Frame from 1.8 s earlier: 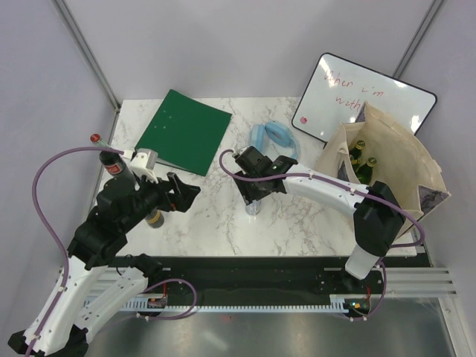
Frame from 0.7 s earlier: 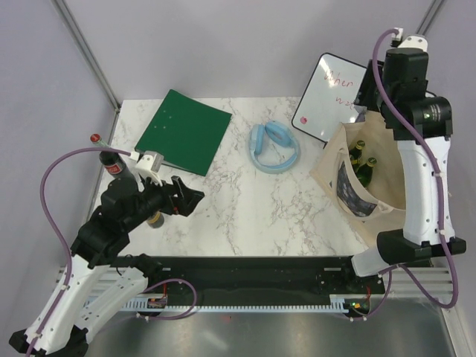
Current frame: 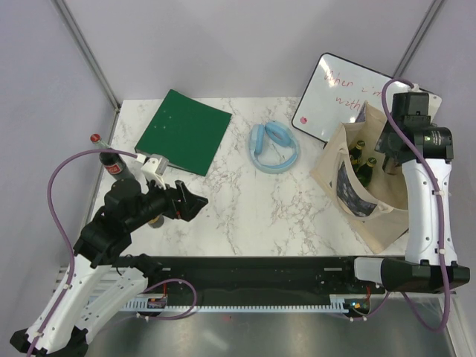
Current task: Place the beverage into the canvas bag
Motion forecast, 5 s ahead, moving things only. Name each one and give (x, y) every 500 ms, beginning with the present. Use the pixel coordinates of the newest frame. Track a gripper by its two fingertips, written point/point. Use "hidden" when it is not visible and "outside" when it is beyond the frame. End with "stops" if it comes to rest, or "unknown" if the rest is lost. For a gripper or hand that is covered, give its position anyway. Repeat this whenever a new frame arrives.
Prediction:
silver can with red tab: (393, 162) (387, 176) (383, 182) (379, 184) stops
robot's left gripper: (186, 193)/(207, 199) (187, 192)/(208, 198) (188, 192)/(209, 197) (186, 191)/(208, 196) (186, 191)/(207, 196) (186, 191)/(207, 196) (172, 171)/(197, 170) (111, 149)/(137, 131) (87, 145)/(112, 128) (108, 148)/(133, 133) (108, 148)/(133, 133)
robot's right gripper: (388, 149)/(409, 156) (387, 164)/(404, 173) (380, 170)/(395, 179) (377, 174)/(391, 183) (375, 174)/(391, 184) (381, 159)/(402, 173) (361, 116)/(385, 125) (223, 169)/(243, 158) (151, 210)/(162, 189) (132, 219)/(140, 195) (134, 214)/(143, 190)

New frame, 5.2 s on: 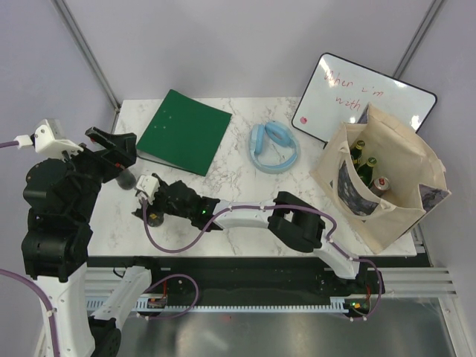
black and yellow can: (151, 212) (150, 214) (150, 215) (163, 204) (229, 153) (371, 127) (381, 160) (386, 176) hidden (380, 170) (373, 173)
robot's left gripper: (108, 148)/(133, 133) (109, 148)/(133, 133) (111, 149)/(135, 133) (113, 149)/(138, 134) (150, 156)/(172, 145) (166, 165)/(187, 156) (168, 165)/(188, 157) stops
robot's right gripper: (134, 213)/(143, 190) (133, 216)/(141, 192) (136, 217)/(145, 194) (149, 216)/(156, 200) (212, 128)/(230, 116) (374, 95)/(401, 100) (383, 135)/(405, 141) (399, 146)/(419, 155) (408, 152)/(423, 165) (397, 143)/(415, 154) (373, 152)/(391, 160)

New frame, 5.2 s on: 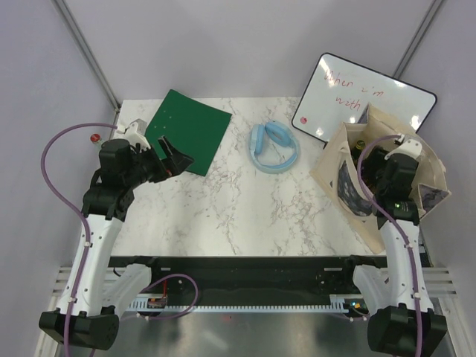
black and yellow can: (370, 174) hidden hidden hidden hidden (361, 183) (361, 183) hidden hidden hidden hidden
robot's left gripper: (172, 166)/(192, 159) (173, 166)/(193, 160) (174, 166)/(193, 160) (174, 166)/(193, 160) (173, 166)/(193, 160) (155, 164)/(177, 154) (102, 156)/(124, 138) (81, 145)/(104, 127) (90, 148)/(109, 134) (93, 147)/(108, 137) (99, 143)/(106, 138)
robot's right gripper: (365, 161)/(383, 168) (356, 167)/(373, 173) (353, 171)/(369, 177) (355, 169)/(373, 176) (365, 152)/(384, 159) (378, 130)/(397, 138) (316, 117)/(334, 120) (303, 114)/(320, 115) (302, 113)/(320, 113) (300, 116)/(318, 117) (298, 120)/(315, 120)

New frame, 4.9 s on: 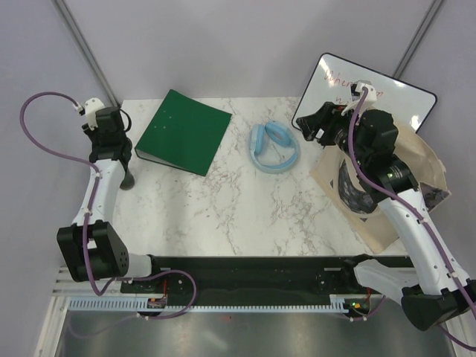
cola bottle with red cap: (115, 166) (137, 170) (185, 189) (224, 192) (257, 190) (266, 192) stops
robot's left gripper: (99, 142)/(106, 137) (125, 151)/(134, 148) (172, 165)/(181, 165) (238, 163)/(246, 166) (263, 163)/(271, 167) (270, 159)/(282, 165) (266, 145)/(288, 155) (183, 120)/(208, 113) (187, 148)/(209, 142) (192, 152)/(213, 146) (193, 160)/(214, 154)
robot's right gripper: (298, 119)/(316, 120) (295, 124)/(313, 125) (296, 137)/(313, 137) (306, 140)/(325, 141) (311, 144)/(333, 144) (311, 147)/(332, 147) (303, 157)/(323, 152) (278, 179)/(296, 169) (261, 190)/(280, 176) (257, 193)/(275, 179) (253, 187)/(270, 174)

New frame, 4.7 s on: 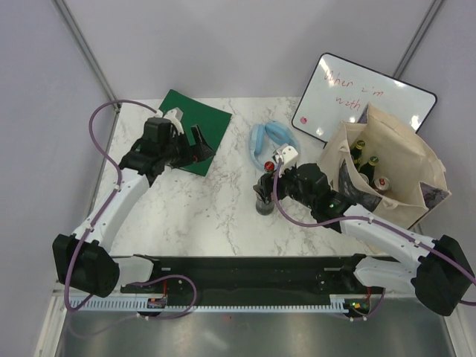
cola bottle with red cap: (266, 192) (266, 192) (273, 190) (279, 180) (309, 141) (344, 106) (367, 118) (387, 145) (402, 169) (399, 169) (394, 169)
robot's left gripper: (193, 159)/(214, 153) (193, 161)/(214, 155) (193, 161)/(214, 155) (194, 166)/(214, 160) (195, 166)/(215, 160) (195, 168)/(215, 162) (195, 168)/(215, 163) (195, 168)/(215, 163) stops
robot's right gripper: (254, 187)/(272, 174) (254, 188)/(268, 176) (259, 185)/(274, 175) (266, 174)/(283, 166) (294, 126)/(316, 122) (335, 86)/(361, 85) (373, 81)/(402, 82) (399, 116)/(424, 122) (408, 137)/(430, 146) (410, 140)/(431, 151) (404, 133)/(427, 142)

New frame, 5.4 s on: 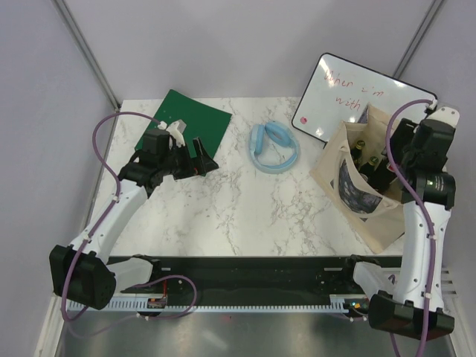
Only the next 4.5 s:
cola bottle with red cap: (389, 170) (392, 171) (394, 178) (394, 185) hidden hidden hidden hidden (394, 194) (394, 194)
robot's right gripper: (394, 143)/(417, 151) (396, 141)/(418, 150) (408, 151)/(431, 161) (398, 164)/(419, 174) (389, 172)/(409, 182) (386, 180)/(404, 190) (385, 179)/(403, 191) (386, 171)/(407, 184) (401, 151)/(425, 166) (408, 117)/(442, 132)

